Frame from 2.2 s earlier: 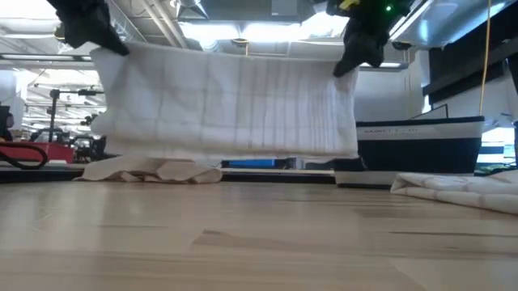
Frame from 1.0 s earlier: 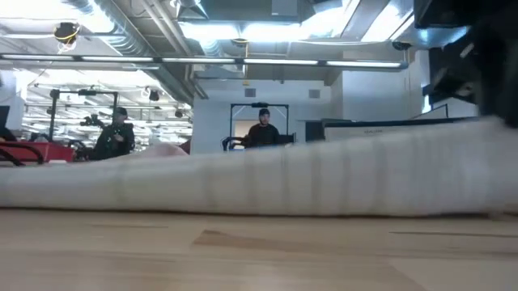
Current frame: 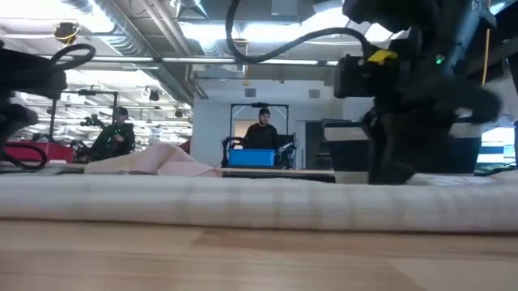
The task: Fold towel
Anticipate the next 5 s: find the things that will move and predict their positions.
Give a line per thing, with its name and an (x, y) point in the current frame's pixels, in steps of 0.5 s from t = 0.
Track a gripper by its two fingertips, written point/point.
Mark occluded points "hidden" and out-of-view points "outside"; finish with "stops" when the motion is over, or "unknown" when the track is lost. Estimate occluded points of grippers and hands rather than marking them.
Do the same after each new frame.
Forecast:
white striped towel: (259, 204) (259, 209) (259, 209) (259, 209) (259, 208) (258, 206) (251, 198) (236, 179) (229, 183) (221, 188) (218, 190)
robot's left gripper: outside (96, 119)/(87, 119) (70, 171)/(55, 175) (76, 169)/(61, 173) (74, 174)/(58, 176) (53, 184)/(38, 186) (44, 165)/(43, 165) (61, 155)/(60, 155) (81, 160)/(80, 161) (89, 147)/(82, 152) (53, 182)/(37, 184)
robot's right gripper: (379, 186)/(369, 182) (325, 138)/(323, 140) (357, 158)/(350, 159) (357, 186)/(349, 183) (352, 183)/(351, 183) (345, 180)/(345, 180) (341, 164)/(341, 164) (326, 140)/(326, 140) (313, 146)/(313, 146) (315, 140)/(318, 129) (311, 174)/(303, 170)

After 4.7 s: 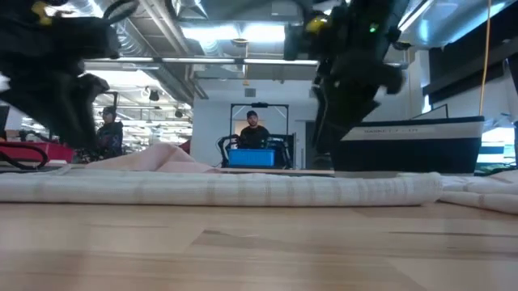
white striped towel: (217, 189) (218, 191) (216, 191) (215, 191) (215, 189) (215, 186) (215, 182) (206, 172) (193, 160) (178, 151) (166, 141)
robot's left gripper: (95, 145)/(83, 146) (33, 194)/(16, 196) (80, 128)/(64, 120) (193, 109)/(187, 105) (209, 162)/(205, 165) (205, 184)/(201, 188) (205, 183)/(201, 188) (206, 183)/(202, 187) (221, 159)/(218, 161) (116, 180)/(109, 184) (172, 183)/(168, 185)
robot's right gripper: (319, 142)/(315, 136) (331, 187)/(321, 184) (335, 101)/(329, 114) (370, 127)/(378, 142) (378, 173)/(397, 185) (337, 186)/(356, 200) (332, 183)/(334, 184) (295, 122)/(296, 124) (274, 80)/(275, 82) (273, 74)/(273, 76) (204, 11)/(204, 14)

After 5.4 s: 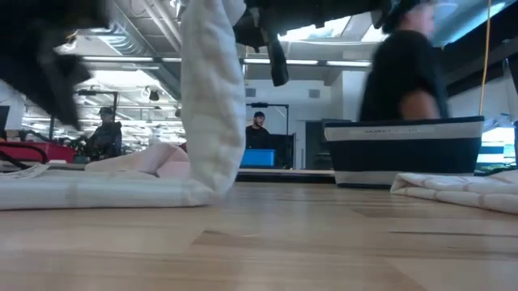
white striped towel: (162, 136) (142, 144) (120, 162) (106, 174) (101, 179) (99, 180) (96, 181) (93, 183) (107, 184) (111, 184) (166, 186)
robot's left gripper: (85, 129)/(73, 123) (14, 200)/outside (14, 197)/outside outside (43, 85)/(26, 81) (23, 177)/(2, 179) outside (126, 146)/(126, 149) (108, 165)/(108, 167) (111, 130)/(108, 128) (105, 132)/(101, 130)
robot's right gripper: (193, 19)/(195, 22) (139, 49)/(141, 52) (100, 92)/(102, 95) (85, 68)/(97, 85) (50, 2)/(72, 50) (144, 129)/(166, 133) (161, 149)/(177, 148) (123, 175)/(147, 174) (145, 162)/(165, 163) (211, 145)/(221, 145) (215, 186)/(219, 181)

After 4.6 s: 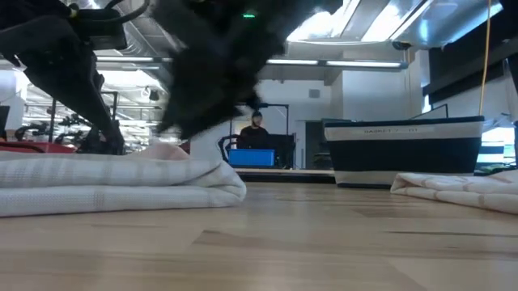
white striped towel: (111, 184) (180, 187) (242, 188) (279, 186) (316, 185) (324, 184) stops
pink towel: (152, 166) (152, 166) (152, 166) (152, 166) (152, 166) (152, 166) (152, 166) (145, 165) (127, 151) (128, 126) (113, 129)
robot's left gripper: (111, 130)/(108, 128) (105, 132)/(101, 130) (118, 124)/(116, 119) (134, 159)/(129, 158) (111, 136)/(106, 133) (131, 132)/(134, 137) (131, 157)/(135, 162) (128, 178)/(128, 179) (133, 99)/(133, 98) (144, 40)/(144, 39) (127, 28)/(127, 28)
robot's right gripper: (164, 126)/(184, 132) (264, 185)/(258, 177) (290, 168)/(284, 161) (297, 190)/(286, 178) (306, 134)/(297, 126) (237, 39)/(245, 46) (214, 21)/(225, 35) (215, 29)/(226, 40) outside/(220, 10) outside (187, 22)/(199, 34)

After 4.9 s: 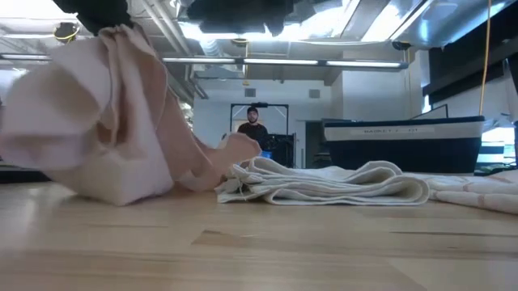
pink towel: (113, 129) (109, 125) (109, 124) (109, 125) (109, 127) (109, 130) (108, 130) (126, 130) (154, 129) (172, 128) (183, 128)
robot's left gripper: (129, 29)/(129, 28) (123, 20)/(123, 19) (124, 18)/(124, 17) (125, 18)/(124, 16) (122, 23)/(121, 21) (116, 32)/(115, 30) (116, 31)/(115, 29) (115, 34)/(113, 32) (99, 99)/(94, 93) (95, 57)/(85, 41) (157, 26)/(149, 10)
robot's right gripper: (188, 7)/(200, 22) (178, 21)/(190, 36) (186, 87)/(197, 86) (203, 133)/(211, 124) (210, 74)/(210, 74) (242, 124)/(243, 119) (216, 144)/(217, 127) (208, 111)/(208, 109) outside outside outside

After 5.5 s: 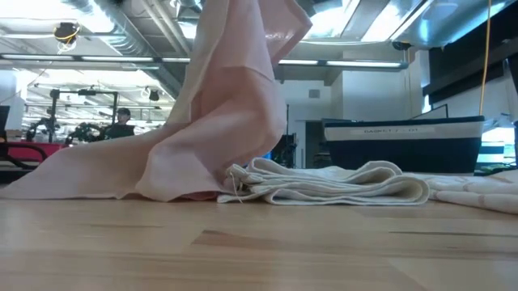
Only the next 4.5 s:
pink towel: (194, 128) (196, 127) (196, 127) (196, 127) (197, 126) (197, 125) (199, 124) (204, 118) (206, 116) (198, 138)
robot's left gripper: outside (199, 45)/(196, 40) (206, 105)/(213, 106) (188, 117)/(188, 118) (182, 92)/(180, 88) (206, 108)/(212, 116) (208, 121)/(215, 126) (189, 64)/(189, 64) outside (118, 78)/(118, 78)
robot's right gripper: outside outside outside outside outside outside outside outside outside (259, 51)/(260, 51)

